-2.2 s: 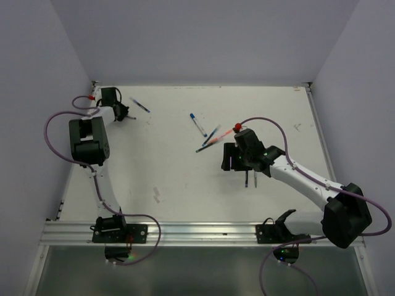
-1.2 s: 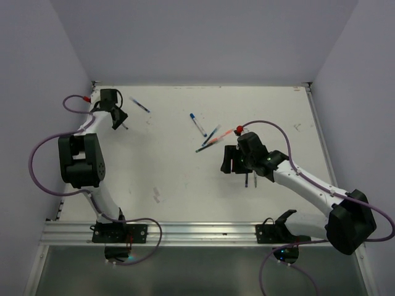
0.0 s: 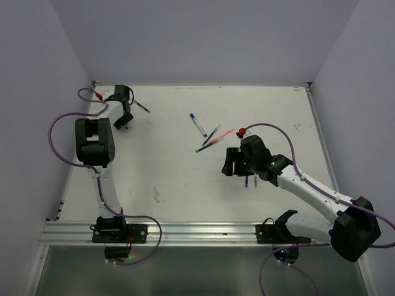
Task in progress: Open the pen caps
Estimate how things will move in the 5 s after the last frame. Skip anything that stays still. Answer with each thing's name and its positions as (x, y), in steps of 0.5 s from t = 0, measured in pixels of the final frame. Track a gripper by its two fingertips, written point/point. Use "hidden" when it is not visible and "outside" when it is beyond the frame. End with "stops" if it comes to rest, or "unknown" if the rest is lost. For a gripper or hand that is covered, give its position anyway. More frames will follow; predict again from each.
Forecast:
blue ballpoint pen: (119, 120) (120, 120) (125, 118) (152, 119) (188, 150) (199, 159) (207, 162) (211, 170) (211, 180) stops
clear pen cap with blue clip: hidden hidden hidden (151, 106) (191, 137) (203, 145) (209, 148) (210, 156) (208, 166) stops
robot's left gripper: (118, 128)/(125, 123) (119, 129)/(121, 127) (119, 134)/(119, 134) (158, 138)/(158, 138) (187, 163)/(187, 163) (196, 170)/(196, 170) (203, 173)/(203, 173) (195, 153)/(203, 154) (201, 155)/(205, 157) (202, 157)/(206, 160) (206, 160)/(209, 162)
robot's right gripper: (223, 171)/(235, 170) (223, 170)/(236, 169) (225, 169)/(238, 169) (214, 168)/(226, 167) (204, 157)/(210, 158) (198, 154)/(204, 153) (199, 154)/(200, 154) (204, 168)/(205, 167) (202, 178)/(202, 177) stops

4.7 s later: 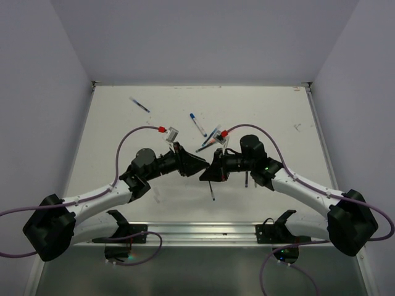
blue ballpoint pen: (210, 181) (209, 179) (208, 179) (209, 183) (212, 187) (225, 182) (238, 176) stops
clear pen cap with blue clip: (207, 167) (206, 166) (204, 165) (196, 150) (188, 134) (181, 152) (173, 175) (167, 184) (162, 188) stops
clear pen cap: (157, 199) (157, 199) (157, 199) (157, 199) (157, 199) (157, 199) (157, 199) (157, 199) (157, 199) (153, 201) (150, 204)
robot's left gripper: (205, 160)/(209, 163) (208, 161)/(209, 162) (206, 161)/(206, 161) (200, 158)/(201, 158) (187, 127)/(188, 127) (179, 144)/(180, 144) (174, 170)/(175, 169) (165, 182)/(166, 181) (160, 184)/(164, 183) (151, 182)/(166, 174) (145, 121)/(161, 110)
robot's right gripper: (200, 178)/(200, 177) (198, 176)/(199, 175) (200, 177)/(201, 176) (196, 175)/(197, 174) (204, 182)/(205, 182) (225, 169)/(226, 169) (236, 169)/(237, 169) (237, 169)/(239, 169) (237, 169)/(242, 168) (233, 164)/(242, 163) (235, 157)/(249, 155)

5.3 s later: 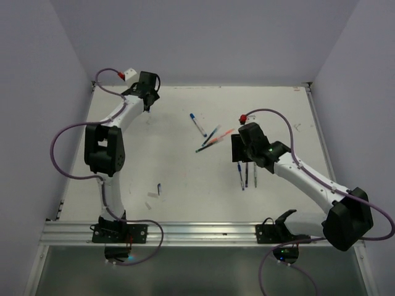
blue gel pen: (140, 105) (140, 105) (142, 104) (143, 104) (143, 107) (149, 108) (178, 129) (201, 150) (208, 154) (210, 158) (211, 168)
clear pen cap: hidden hidden hidden hidden hidden (154, 94) (179, 117) (205, 138) (212, 141) (211, 144) (208, 154)
robot's left gripper: (135, 108)/(149, 98) (134, 108)/(146, 100) (135, 107)/(147, 101) (135, 110)/(144, 107) (141, 112)/(142, 111) (146, 118)/(146, 118) (182, 145)/(182, 145) (201, 159)/(201, 159) (206, 161)/(206, 161) (204, 158)/(210, 159) (200, 151)/(207, 152)
robot's right gripper: (234, 155)/(248, 153) (234, 155)/(248, 153) (234, 155)/(248, 153) (234, 155)/(248, 153) (235, 154)/(249, 153) (233, 156)/(250, 154) (211, 156)/(227, 155) (209, 153)/(216, 153) (208, 149)/(214, 149) (208, 154)/(209, 154) (208, 165)/(208, 165)

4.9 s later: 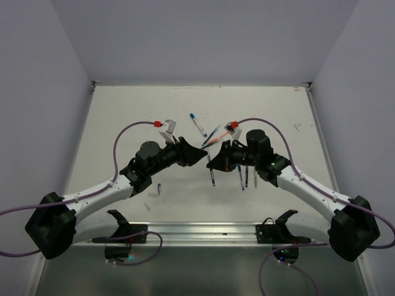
blue gel pen: (211, 168) (209, 170) (209, 172) (214, 175) (227, 180) (235, 178) stops
clear pen cap: (208, 154) (206, 157) hidden hidden hidden hidden hidden hidden hidden (162, 185) (162, 185)
robot's left gripper: (200, 150)/(207, 152) (205, 153)/(208, 154) (208, 151)/(208, 151) (197, 129)/(197, 129) (185, 155)/(185, 155) (177, 170)/(177, 170) (169, 181)/(169, 180) (163, 183)/(166, 182) (160, 184)/(165, 181) (171, 158)/(182, 153) (189, 121)/(201, 115)
robot's right gripper: (208, 165)/(208, 164) (205, 167)/(206, 167) (206, 166)/(206, 165) (209, 171)/(210, 171) (226, 175)/(226, 174) (232, 172)/(234, 172) (231, 172)/(235, 171) (229, 170)/(235, 168) (228, 170)/(236, 168) (227, 167)/(247, 162) (232, 161)/(254, 158)

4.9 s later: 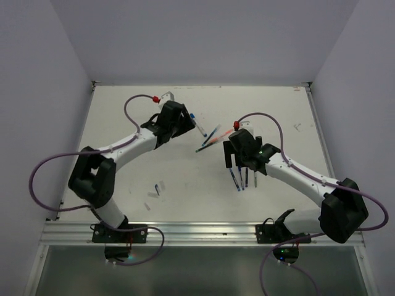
white and blue marker: (198, 125) (198, 125) (198, 125) (200, 124) (191, 133) (196, 130) (201, 140) (204, 147) (204, 149) (209, 158) (211, 167)
blue marker cap: (192, 116) hidden hidden hidden hidden (197, 116) (203, 125) (206, 131) (206, 133) (207, 143) (206, 151)
robot's left gripper: (183, 129)/(194, 124) (193, 127)/(201, 124) (198, 130)/(205, 128) (201, 129)/(203, 128) (191, 138)/(193, 138) (195, 138)/(197, 138) (202, 150)/(203, 150) (202, 154)/(203, 154) (203, 155)/(204, 156) (196, 147)/(202, 149) (204, 149)/(209, 151)
robot's right gripper: (231, 160)/(252, 157) (233, 161)/(255, 158) (233, 160)/(256, 157) (235, 160)/(257, 157) (230, 163)/(252, 160) (214, 160)/(231, 158) (205, 152)/(216, 152) (202, 147)/(211, 148) (202, 147)/(203, 147) (208, 157)/(209, 157) (206, 169)/(208, 168)

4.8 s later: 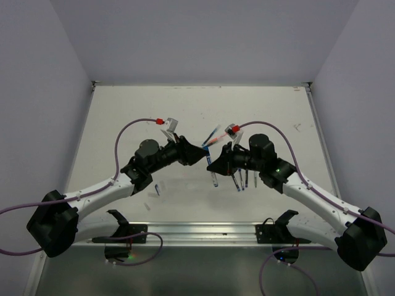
white and blue marker: (212, 166) (209, 168) (207, 167) (207, 165) (214, 176) (223, 185) (230, 182) (232, 181) (231, 182) (229, 183) (228, 183)
blue marker cap: (207, 151) (204, 152) (204, 151) (202, 150) hidden hidden hidden hidden hidden hidden (165, 183)
robot's left gripper: (202, 149)/(208, 151) (205, 149)/(210, 152) (206, 149)/(207, 149) (202, 147)/(203, 147) (196, 142)/(198, 142) (184, 120)/(186, 119) (174, 156)/(176, 156) (171, 170)/(172, 170) (167, 178)/(169, 178) (165, 180)/(168, 179) (161, 181)/(167, 179)
robot's right gripper: (208, 167)/(209, 166) (205, 168)/(206, 167) (204, 167)/(205, 166) (204, 166)/(206, 165) (203, 167)/(205, 167) (221, 184)/(223, 183) (230, 179)/(232, 179) (229, 178)/(231, 178) (223, 175)/(236, 172) (222, 163)/(238, 159) (223, 164)/(239, 160)

